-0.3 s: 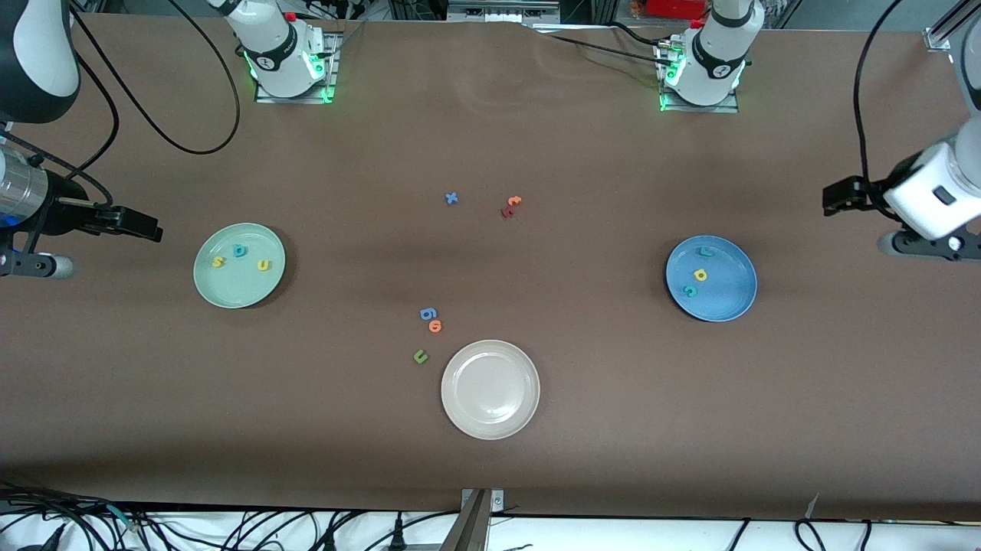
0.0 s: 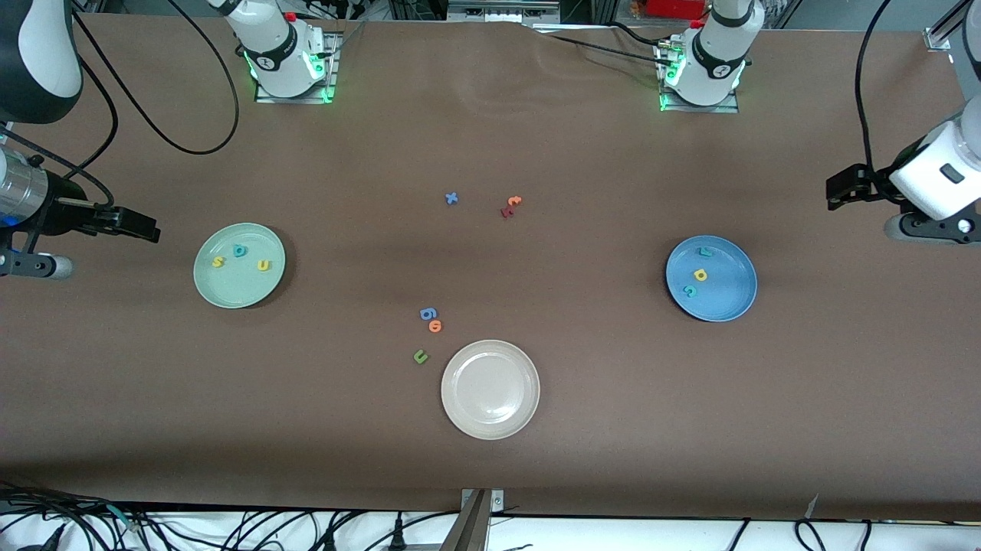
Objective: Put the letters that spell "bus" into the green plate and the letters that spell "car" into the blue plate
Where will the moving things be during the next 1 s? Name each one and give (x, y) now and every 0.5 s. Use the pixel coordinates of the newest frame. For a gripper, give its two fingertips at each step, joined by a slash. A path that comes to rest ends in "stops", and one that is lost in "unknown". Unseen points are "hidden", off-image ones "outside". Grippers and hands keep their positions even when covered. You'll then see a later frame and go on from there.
robot's left gripper: (832, 203)/(899, 208) (860, 198)/(926, 203) (856, 194)/(921, 199)

